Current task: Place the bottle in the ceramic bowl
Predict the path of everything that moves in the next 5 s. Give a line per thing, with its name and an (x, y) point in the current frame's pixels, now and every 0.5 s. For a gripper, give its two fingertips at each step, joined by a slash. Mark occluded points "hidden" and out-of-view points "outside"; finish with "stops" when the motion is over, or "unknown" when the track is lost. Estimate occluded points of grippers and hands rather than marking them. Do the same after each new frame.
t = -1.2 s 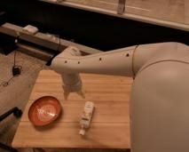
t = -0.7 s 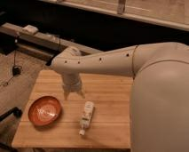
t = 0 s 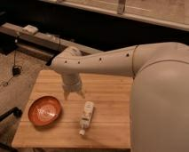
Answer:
white plastic bottle: (87, 117) (87, 117) (87, 117) (87, 117) (87, 117) (86, 119) (86, 119) (86, 119) (86, 120) (85, 118) (79, 108)
robot's right gripper: (66, 100)/(85, 98) (66, 100)/(85, 98) (66, 100)/(85, 98) (67, 100)/(85, 98) (78, 103)/(96, 103) (80, 110)/(97, 110) (81, 111)/(97, 112) (80, 111)/(96, 112) (80, 112)/(94, 112) (86, 111)/(89, 111) (80, 102)/(82, 102)

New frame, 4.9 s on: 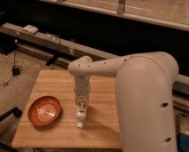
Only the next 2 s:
white plastic bottle: (82, 110) (69, 102) (58, 98) (48, 102) (48, 102)
robot's right gripper: (83, 104)/(84, 104) (69, 95)/(70, 95) (56, 94)/(57, 93) (41, 102)/(51, 97) (34, 104)/(54, 93)

